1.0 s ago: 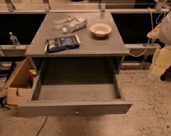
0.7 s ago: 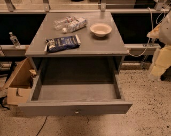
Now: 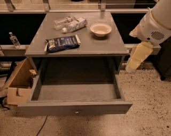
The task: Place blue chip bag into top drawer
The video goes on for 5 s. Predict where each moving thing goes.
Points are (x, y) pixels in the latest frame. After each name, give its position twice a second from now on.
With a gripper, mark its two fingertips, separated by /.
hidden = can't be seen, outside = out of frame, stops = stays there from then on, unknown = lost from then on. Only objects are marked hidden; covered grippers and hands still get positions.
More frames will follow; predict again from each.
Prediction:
robot gripper with yellow fingers: (129, 71)/(128, 64) (122, 66)/(121, 59) (108, 59)/(107, 52) (93, 54)/(93, 48) (84, 53)/(84, 46) (76, 51)/(77, 44) (68, 50)/(68, 42) (64, 51)/(66, 41) (63, 52)/(64, 40) (63, 51)/(65, 41) (64, 50)/(65, 42)

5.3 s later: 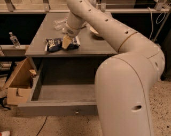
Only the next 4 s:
blue chip bag: (63, 44) (64, 41) (65, 37) (68, 42) (72, 49) (79, 67) (81, 72) (79, 75) (79, 75)
robot gripper with yellow fingers: (64, 49)/(65, 43) (66, 44)/(67, 39) (68, 39)/(69, 35) (71, 44)/(71, 40) (76, 52)/(76, 47) (82, 69)/(82, 65) (83, 75)/(83, 70) (81, 77)/(81, 73) (80, 77)/(80, 74)

